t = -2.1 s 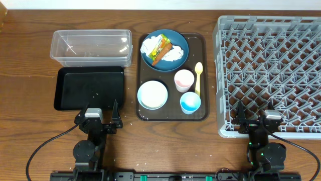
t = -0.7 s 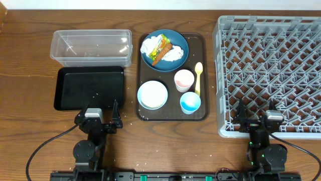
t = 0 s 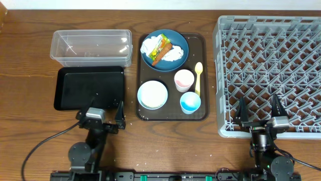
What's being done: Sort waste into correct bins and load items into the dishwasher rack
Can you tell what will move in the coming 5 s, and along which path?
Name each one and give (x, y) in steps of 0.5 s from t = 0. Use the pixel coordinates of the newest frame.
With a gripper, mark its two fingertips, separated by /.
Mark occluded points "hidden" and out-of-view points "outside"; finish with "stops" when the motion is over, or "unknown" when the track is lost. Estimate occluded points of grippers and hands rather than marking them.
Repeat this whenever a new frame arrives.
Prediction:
orange carrot: (162, 54) (162, 54) (162, 54) (162, 54) (162, 54) (162, 54) (162, 53) (162, 47) (159, 34) (160, 40) (160, 49)
crumpled white napkin: (161, 50) (161, 50) (161, 50) (161, 50) (161, 50) (162, 50) (162, 50) (164, 48) (164, 41) (164, 44) (162, 48)
yellow-green snack wrapper: (160, 47) (160, 47) (160, 47) (160, 47) (160, 47) (160, 47) (160, 48) (160, 48) (164, 52) (165, 52) (167, 51)
robot's left gripper: (96, 97)/(122, 102) (102, 56)/(128, 64) (139, 22)/(161, 32) (160, 41)/(175, 51) (160, 48)/(170, 55) (161, 49)/(167, 53) (162, 52)/(165, 54) (161, 40)/(165, 42) (158, 30)/(162, 32) (157, 40)/(161, 42) (156, 48)/(160, 50)
robot's right gripper: (241, 98)/(272, 95) (241, 85)/(274, 78) (230, 71)/(259, 65) (228, 76)/(254, 71) stops

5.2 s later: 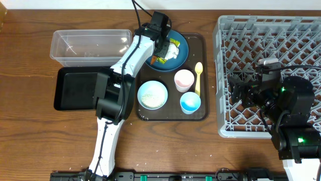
orange carrot: (160, 52) (160, 52) (160, 52) (160, 52) (160, 52) (160, 52) (158, 48) (155, 47) (147, 50) (103, 61) (91, 85)
robot's left gripper: (157, 49)/(159, 49) (156, 48)/(160, 50) (155, 47)/(162, 50) (155, 50)/(161, 52) (156, 50)/(160, 52) (156, 50)/(160, 51) (156, 43)/(159, 44) (155, 43)/(158, 44) (152, 49)/(155, 50) (98, 54)/(102, 54) (85, 91)/(86, 88)

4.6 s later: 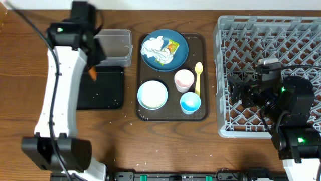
orange carrot: (89, 64) (91, 90) (98, 95) stops
crumpled white napkin: (156, 50) (156, 50) (156, 50) (156, 50) (156, 50) (156, 50) (156, 50) (156, 49) (156, 48) (130, 43) (99, 36)
yellow-green snack wrapper: (167, 52) (167, 52) (167, 52) (167, 52) (167, 52) (167, 52) (166, 51) (165, 51) (164, 50) (137, 41) (103, 30)
robot's left gripper: (87, 62)/(91, 61) (89, 92)/(90, 89) (91, 97)/(93, 89) (87, 71)/(96, 59) (126, 25)/(149, 26) (144, 38)/(163, 49) (147, 42)/(164, 54) (155, 47)/(165, 55) (160, 50)/(160, 51) (156, 29)/(156, 29) (99, 31)/(99, 31)

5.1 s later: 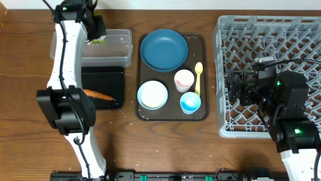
crumpled white napkin: (93, 34) (99, 47) (103, 55) hidden (103, 55) stops
yellow-green snack wrapper: (96, 28) (104, 42) (109, 50) hidden hidden (109, 50) stops
light blue bowl: (152, 95) (152, 95) (152, 95) (152, 95) (152, 95) (152, 95) (152, 95) (151, 95) (150, 94) (149, 93) (143, 85)
white rice: (152, 98) (152, 98) (152, 98) (152, 98) (152, 98) (152, 98) (152, 98) (151, 98) (150, 97) (149, 96) (142, 89)
robot's left gripper: (95, 34)/(95, 34) (98, 47)/(105, 46) (95, 48)/(108, 45) (96, 47)/(114, 47) (128, 68)/(143, 69) (158, 82)/(171, 87) (162, 95)/(172, 99) (163, 97)/(170, 100) (162, 99)/(166, 100) (163, 97)/(164, 97) (156, 85)/(157, 85)

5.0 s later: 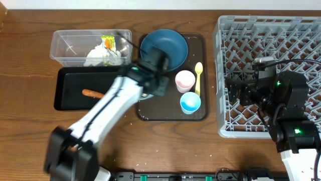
light blue bowl: (143, 85) (104, 80) (103, 82) (108, 80) (109, 76) (104, 74) (103, 76) (102, 79) (101, 75) (98, 72) (113, 79)
white rice: (142, 89) (104, 85) (101, 88) (102, 90) (107, 89) stops
robot's left gripper: (156, 85)/(157, 85) (116, 74)/(117, 74) (105, 76)/(105, 76) (110, 72)/(110, 71) (109, 67)/(109, 66) (102, 66)/(102, 66) (97, 67)/(97, 67) (96, 68)/(96, 67) (96, 66)/(96, 65) (98, 64)/(98, 64) (130, 71)/(130, 71)

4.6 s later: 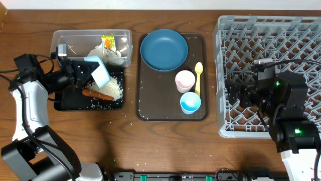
light blue bowl: (98, 72) (117, 81) (136, 89) (155, 98) stops
pink cup: (185, 81) (185, 81) (185, 81) (185, 81) (185, 81) (185, 81) (183, 82) (181, 75) (182, 61) (182, 58) (183, 55)
robot's left gripper: (98, 64)/(98, 64) (141, 76)/(141, 76) (165, 99)/(166, 99) (167, 103)/(169, 104) (165, 95)/(175, 99) (167, 71)/(183, 78) (173, 77)/(177, 79) (167, 67)/(168, 67) (174, 57)/(174, 57) stops
robot's right gripper: (225, 81)/(252, 77) (226, 80)/(252, 76) (225, 80)/(252, 76) (225, 80)/(252, 76) (225, 80)/(252, 76) (225, 80)/(251, 76) (224, 82)/(250, 77) (224, 76)/(250, 71) (204, 61)/(220, 50) (182, 70)/(192, 56) (182, 67)/(188, 57)

